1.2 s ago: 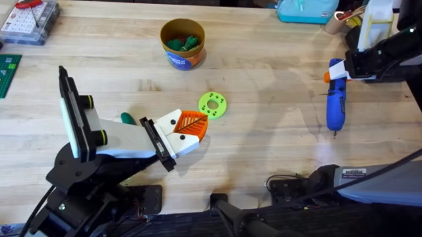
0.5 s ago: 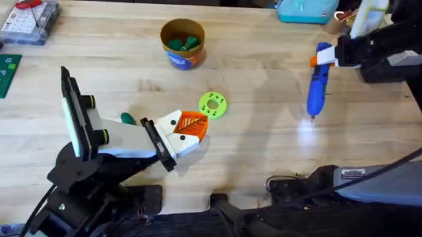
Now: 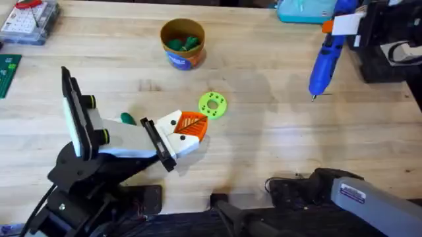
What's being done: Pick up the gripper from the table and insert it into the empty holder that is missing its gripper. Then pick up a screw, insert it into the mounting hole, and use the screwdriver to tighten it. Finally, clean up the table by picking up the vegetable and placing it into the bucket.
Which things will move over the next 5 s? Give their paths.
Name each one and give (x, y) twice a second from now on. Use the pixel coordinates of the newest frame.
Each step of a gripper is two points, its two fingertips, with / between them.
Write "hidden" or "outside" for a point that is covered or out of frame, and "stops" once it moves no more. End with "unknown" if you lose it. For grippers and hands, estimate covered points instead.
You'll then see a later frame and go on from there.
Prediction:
blue electric screwdriver: (332, 44) (323, 41) (278, 32) (225, 23) (187, 40) (179, 45) stops
robot's right gripper: (333, 25)/(334, 25) (333, 19)/(335, 19) (279, 9)/(280, 8) outside (170, 4)/(171, 3) (160, 19)/(161, 17) (159, 23)/(160, 22) (160, 28)/(161, 26) (160, 28)/(161, 26) (162, 16)/(163, 15) (159, 23)/(159, 22)

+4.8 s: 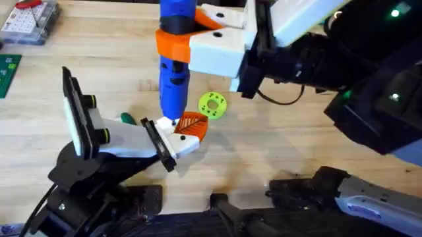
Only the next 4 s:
blue electric screwdriver: (176, 47) (176, 47) (176, 47) (176, 49) (176, 47) (176, 50) (175, 50) (176, 40) (187, 15)
robot's right gripper: (159, 24)/(159, 22) (159, 23)/(160, 22) (159, 25)/(160, 24) (160, 30)/(161, 29) (159, 24)/(159, 22) (160, 29)/(160, 27) (159, 31)/(160, 29) outside outside

